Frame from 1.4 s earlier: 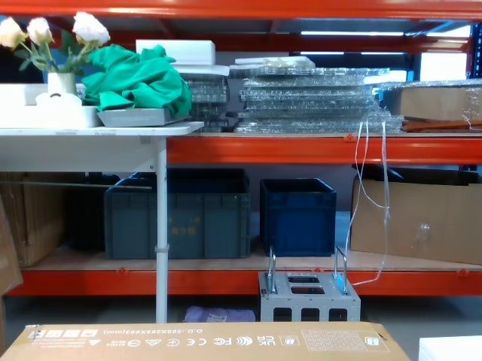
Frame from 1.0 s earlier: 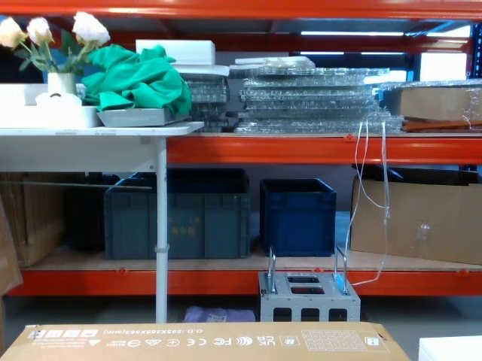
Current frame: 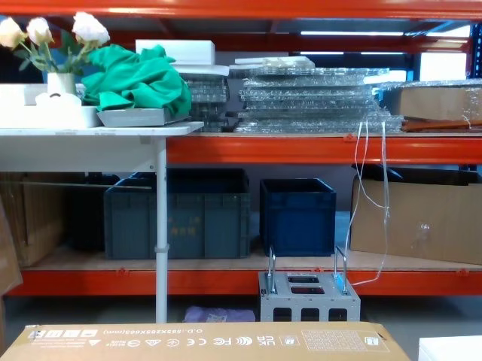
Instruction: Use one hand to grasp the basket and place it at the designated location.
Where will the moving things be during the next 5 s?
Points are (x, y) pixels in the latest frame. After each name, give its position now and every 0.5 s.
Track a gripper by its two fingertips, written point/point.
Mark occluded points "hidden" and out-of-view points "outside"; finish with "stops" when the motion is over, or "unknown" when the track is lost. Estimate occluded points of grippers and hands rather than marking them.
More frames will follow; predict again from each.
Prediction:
clear plastic basket with red handle bar: hidden hidden (441, 207) (420, 237) (381, 265) (352, 289) (327, 312) (301, 335) (314, 336) (324, 337) (332, 340)
black robot gripper: outside outside outside outside (436, 210)/(431, 205) (408, 253)/(402, 248) (372, 307)/(366, 302) (337, 359)/(330, 356) (353, 359)/(334, 359) (367, 359)/(338, 359) (382, 359)/(349, 359)

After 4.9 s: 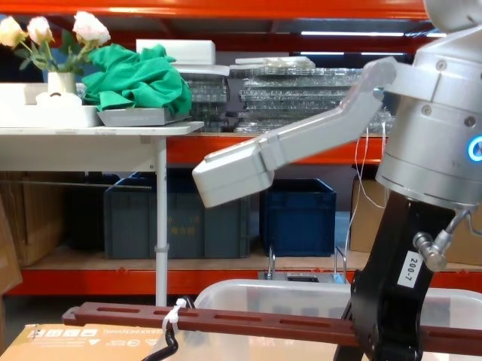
clear plastic basket with red handle bar: (331, 338) (335, 346) (335, 346) (335, 346) (335, 346) (335, 346) (335, 346) (335, 346) (335, 346) (336, 346) (342, 343)
black robot gripper: (380, 359)/(346, 359) (388, 359)/(358, 359) (382, 328)/(363, 309) (377, 296)/(369, 257) (389, 229)/(387, 193) (394, 209)/(394, 176) (380, 276)/(381, 230) (373, 338)/(372, 290) (381, 350)/(373, 326) (388, 359)/(375, 355) (387, 359)/(376, 357)

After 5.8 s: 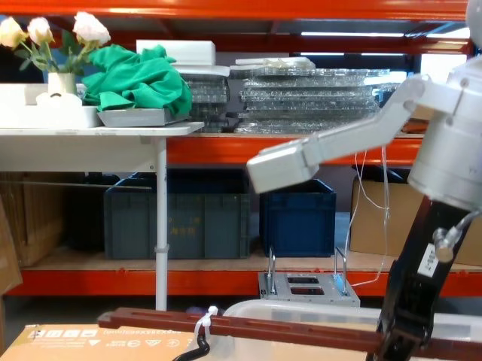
clear plastic basket with red handle bar: (350, 340) (350, 320) (382, 282) (421, 239) (463, 192) hidden hidden hidden hidden hidden hidden
black robot gripper: (386, 359)/(377, 359) (383, 326)/(381, 320) (436, 228)/(434, 222) outside outside outside outside outside outside outside outside

